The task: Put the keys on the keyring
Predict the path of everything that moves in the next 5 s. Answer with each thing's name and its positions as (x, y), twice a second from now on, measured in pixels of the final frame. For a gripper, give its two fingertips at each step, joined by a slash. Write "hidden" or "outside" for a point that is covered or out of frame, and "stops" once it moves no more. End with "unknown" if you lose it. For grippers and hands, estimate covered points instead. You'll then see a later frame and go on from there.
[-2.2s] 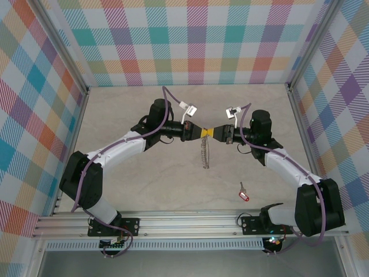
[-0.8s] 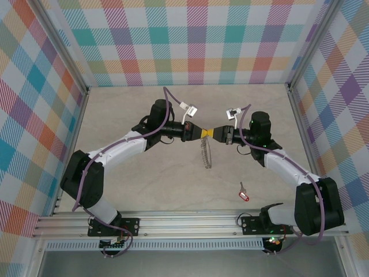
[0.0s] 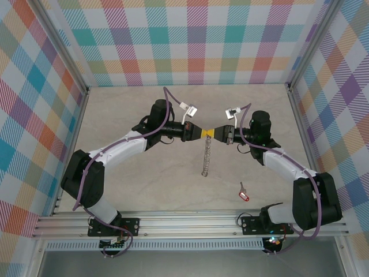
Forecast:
metal key holder with rings: (207, 154) (206, 149) (205, 144) (204, 140) (205, 141) (206, 141) (201, 140) (206, 148) stops
robot's left gripper: (207, 134)/(207, 134) (202, 125)/(206, 126) (197, 124)/(202, 124) (201, 124)/(205, 124) (203, 124)/(207, 124) (203, 124)/(207, 124) (202, 128)/(207, 127) (205, 129)/(209, 129) (200, 132)/(206, 131) (185, 136)/(194, 134) (183, 136)/(191, 133)
robot's right gripper: (207, 133)/(207, 133) (208, 135)/(208, 135) (210, 126)/(210, 126) (209, 123)/(210, 123) (209, 123)/(209, 123) (208, 124)/(209, 124) (207, 127)/(208, 127) (206, 132)/(206, 132) (209, 134)/(217, 139) (211, 134)/(219, 141) (208, 131)/(215, 137)

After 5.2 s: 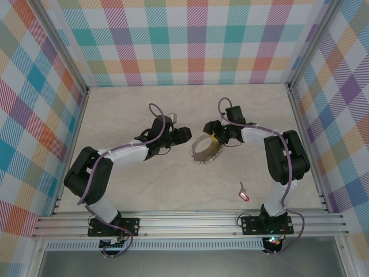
metal key holder with rings: (207, 148) (207, 148) (208, 153) (208, 158) stops
robot's left gripper: (181, 135)/(189, 133) (173, 132)/(182, 129) (172, 133)/(181, 130) (173, 133)/(182, 130) (174, 134)/(182, 131) (175, 133)/(184, 130) (175, 134)/(184, 131) (176, 135)/(185, 132) (180, 134)/(189, 132) (197, 134)/(204, 136) (201, 139)/(206, 143)
robot's right gripper: (204, 131)/(211, 137) (190, 146)/(198, 151) (191, 155)/(199, 159) (192, 148)/(202, 153) (203, 140)/(212, 144) (205, 143)/(212, 147) (204, 142)/(211, 145) (205, 141)/(211, 144) (204, 137)/(214, 141) (215, 140)/(230, 150) (221, 142)/(235, 152)

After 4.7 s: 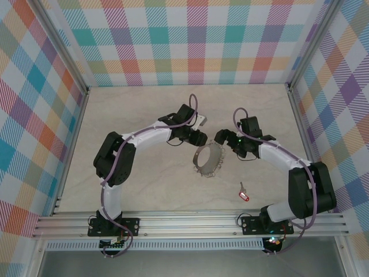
metal key holder with rings: (208, 159) (208, 159) (208, 159) (208, 159) (208, 159) (208, 159) (209, 159) (210, 158) (211, 150) (210, 141) (211, 141)
robot's left gripper: (198, 138)/(205, 141) (202, 139)/(207, 142) (201, 141)/(206, 144) (204, 141)/(208, 144) (204, 140)/(208, 143) (205, 140)/(208, 142) (207, 141)/(209, 143) (207, 142)/(207, 142) (203, 131)/(203, 131) (204, 129)/(204, 129) (207, 129)/(207, 129)
robot's right gripper: (217, 139)/(232, 149) (221, 144)/(235, 153) (221, 144)/(235, 154) (222, 144)/(236, 154) (222, 145)/(236, 155) (222, 144)/(236, 155) (222, 145)/(236, 155) (220, 145)/(233, 155) (218, 140)/(229, 152) (215, 128)/(221, 135) (215, 122)/(220, 126)

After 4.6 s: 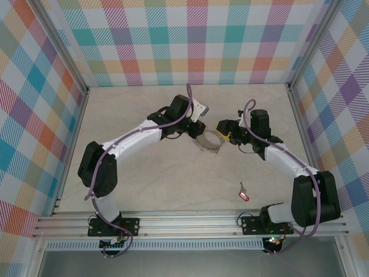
metal key holder with rings: (209, 140) (211, 141) (213, 142) (213, 142) (213, 141) (212, 141) (211, 140) (215, 123) (216, 109) stops
robot's left gripper: (204, 128)/(204, 128) (208, 129)/(208, 129) (211, 125)/(211, 125) (211, 127)/(211, 128) (211, 126)/(211, 126) (212, 125)/(212, 125) (206, 112)/(211, 116) (203, 100)/(206, 101) (210, 94)/(213, 94) (211, 86)/(213, 86) (214, 86)/(215, 86)
robot's right gripper: (215, 127)/(220, 132) (215, 121)/(220, 124) (213, 121)/(216, 120) (215, 126)/(217, 124) (215, 126)/(216, 125) (215, 126)/(215, 126) (216, 122)/(217, 122) (222, 106)/(222, 106) (222, 89)/(222, 89) (221, 87)/(221, 87) (220, 86)/(220, 86)

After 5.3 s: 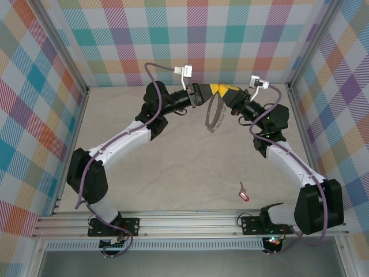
metal key holder with rings: (216, 110) (214, 111) (214, 118) (212, 123) (212, 125) (214, 125) (214, 122) (214, 115) (212, 113) (210, 110) (216, 112)
robot's left gripper: (217, 86)/(218, 87) (218, 86)/(218, 86) (217, 97)/(217, 97) (215, 103)/(215, 103) (217, 106)/(217, 106) (217, 105)/(217, 105) (210, 95)/(215, 101) (209, 88)/(212, 91) (213, 88)/(215, 90) (215, 89)/(215, 89) (216, 92)/(216, 93)
robot's right gripper: (220, 87)/(220, 86) (220, 86)/(220, 86) (230, 89)/(233, 87) (224, 102)/(226, 98) (221, 104)/(222, 102) (219, 105)/(219, 105) (220, 99)/(220, 99) (222, 90)/(222, 90) (221, 88)/(221, 88) (219, 88)/(219, 88) (221, 92)/(222, 89)

